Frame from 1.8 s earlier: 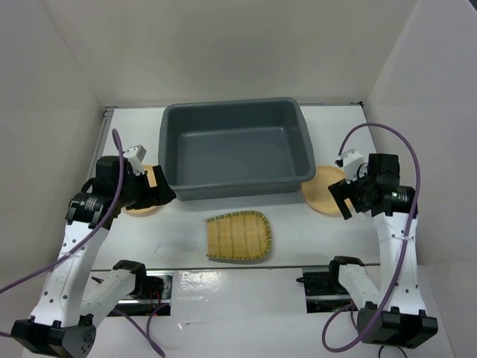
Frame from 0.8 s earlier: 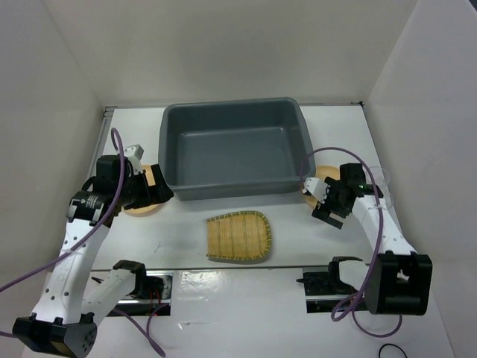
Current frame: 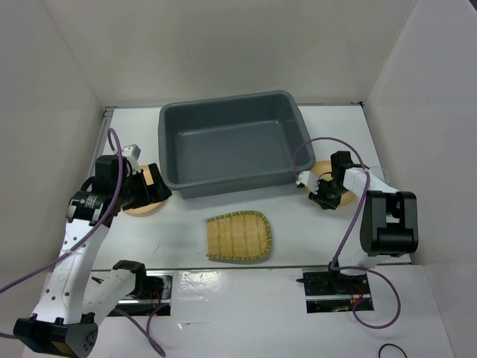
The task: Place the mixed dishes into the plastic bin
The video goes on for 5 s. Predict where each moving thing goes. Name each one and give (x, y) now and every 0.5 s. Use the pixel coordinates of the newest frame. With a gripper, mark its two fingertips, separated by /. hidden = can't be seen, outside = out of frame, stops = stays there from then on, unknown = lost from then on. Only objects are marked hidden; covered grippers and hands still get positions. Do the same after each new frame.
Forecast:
round tan plate: (331, 184) (334, 183) (333, 137) (299, 112) (268, 124) (265, 137) (264, 144) stops
round tan plate: (141, 189) (141, 189) (141, 189) (141, 189) (141, 189) (141, 189) (141, 189) (141, 189) (139, 189) (118, 139) (164, 94)
robot's left gripper: (145, 199)/(170, 192) (145, 199)/(170, 192) (145, 199)/(170, 192) (145, 199)/(170, 192) (142, 201)/(167, 193) (139, 203)/(164, 193) (110, 179)/(133, 161) (103, 207)/(120, 188) (113, 214)/(122, 205) (101, 175)/(101, 175) (139, 108)/(139, 108)
robot's right gripper: (323, 209)/(325, 204) (329, 202)/(329, 202) (327, 174)/(327, 174) (291, 121)/(291, 121) (254, 143)/(254, 143) (258, 152)/(259, 150) (267, 153)/(277, 134) (314, 171)/(338, 156) (313, 179)/(337, 166) (316, 184)/(341, 171) (319, 184)/(345, 173)

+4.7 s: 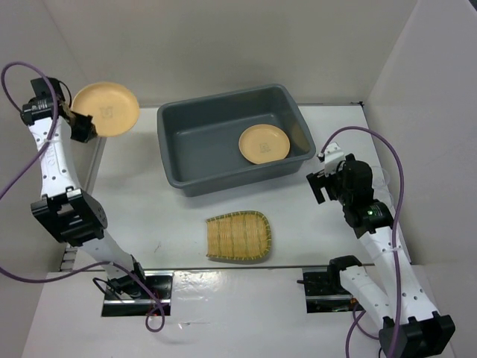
round tan plate: (106, 109) (200, 85) (259, 126) (262, 138) stops
woven bamboo tray: (238, 236) (238, 236) (238, 236) (238, 236) (238, 236) (238, 236) (238, 236) (238, 236) (245, 248) (246, 207) (254, 151)
robot's left gripper: (96, 135)/(96, 135) (182, 103)/(182, 103) (236, 137)/(236, 137) (239, 146)/(240, 145) (229, 147)/(248, 136) (152, 140)/(179, 126) (129, 207)/(153, 188) (131, 217)/(153, 196) (133, 221)/(154, 200) (133, 223)/(155, 203) (133, 228)/(155, 208)
robot's right gripper: (317, 185)/(342, 173) (321, 183)/(347, 172) (322, 182)/(349, 172) (322, 183)/(349, 173) (317, 186)/(342, 173) (291, 222)/(297, 198) (268, 229)/(272, 208) (258, 223)/(261, 209) (259, 228)/(259, 228) (262, 192)/(262, 191) (278, 110)/(278, 109)

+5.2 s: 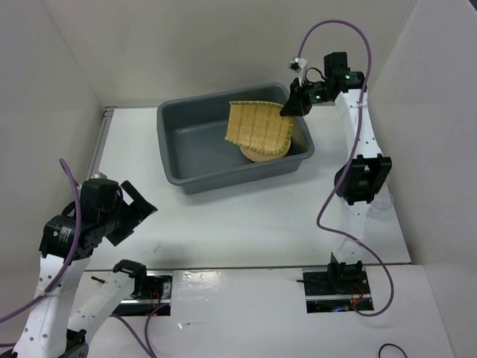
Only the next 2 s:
robot's right gripper: (279, 114)/(280, 113) (278, 122)/(279, 122) (279, 119)/(280, 118) (290, 102)/(303, 95) (340, 102)/(362, 93)

